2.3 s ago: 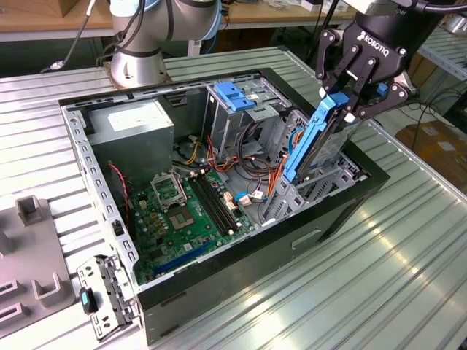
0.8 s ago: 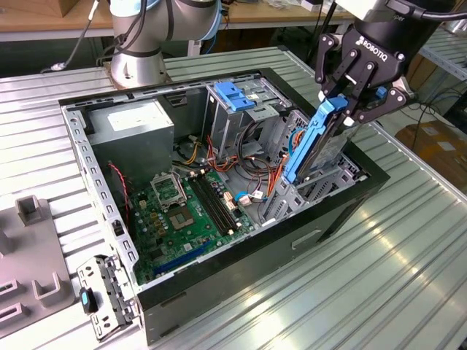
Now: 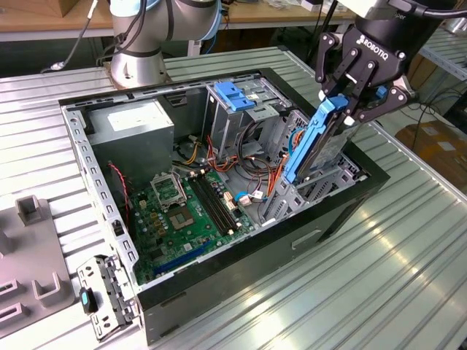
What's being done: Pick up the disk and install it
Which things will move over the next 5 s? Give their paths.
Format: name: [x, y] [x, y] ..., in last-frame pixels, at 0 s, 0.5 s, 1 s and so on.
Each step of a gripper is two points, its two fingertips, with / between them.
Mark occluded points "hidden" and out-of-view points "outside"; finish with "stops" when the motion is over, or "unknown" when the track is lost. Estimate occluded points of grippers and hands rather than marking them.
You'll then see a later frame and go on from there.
hard disk in blue caddy: [334, 135] [333, 138] [332, 141] [330, 143] [329, 144] [329, 145] [328, 147] [327, 149] [326, 151] [325, 153] [322, 158]
gripper: [323, 118]/[336, 131] [322, 121]/[335, 134] [320, 124]/[333, 137] [319, 126]/[332, 139] [318, 129]/[331, 141] [318, 129]/[331, 141] [318, 129]/[330, 141] [317, 131]/[329, 144] [315, 135]/[327, 147] [313, 139]/[324, 151] [310, 144]/[321, 157]

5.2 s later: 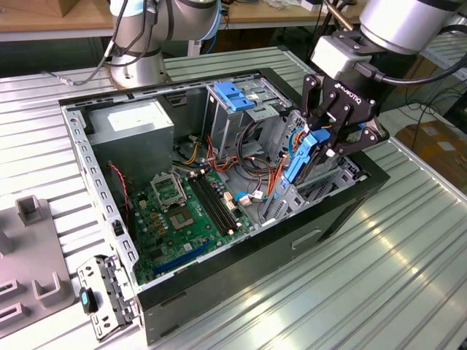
hard disk in blue caddy: [320, 160] [319, 162] [315, 169] [304, 185] [300, 191] stops
gripper: [308, 147]/[319, 159] [307, 149]/[318, 161] [307, 149]/[318, 161] [305, 145]/[321, 164] [305, 147]/[320, 163] [311, 153]/[314, 157] [312, 156]/[312, 156] [310, 159]/[310, 160] stops

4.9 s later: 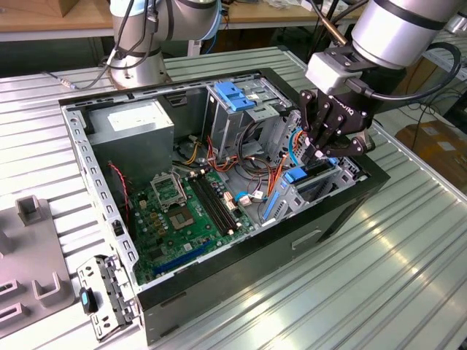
gripper: [310, 160]/[310, 160] [314, 158]/[314, 158] [320, 155]/[320, 156] [321, 155]/[321, 155] [325, 149]/[325, 149] [327, 146]/[327, 146] [331, 144]/[331, 145] [336, 142]/[337, 142] [341, 140]/[341, 140] [343, 138]/[344, 138] [345, 136]/[345, 137]

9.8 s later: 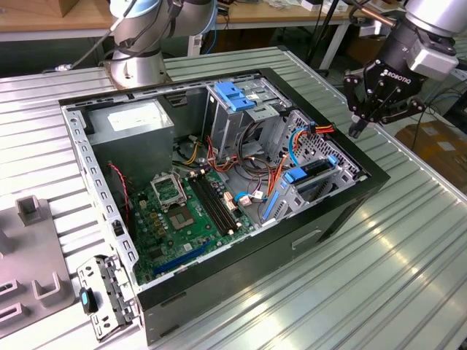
gripper: [354, 132]/[354, 132] [354, 131]/[354, 132] [353, 132]/[354, 132] [351, 131]/[352, 131] [344, 126]/[348, 128] [336, 122]/[344, 125] stops

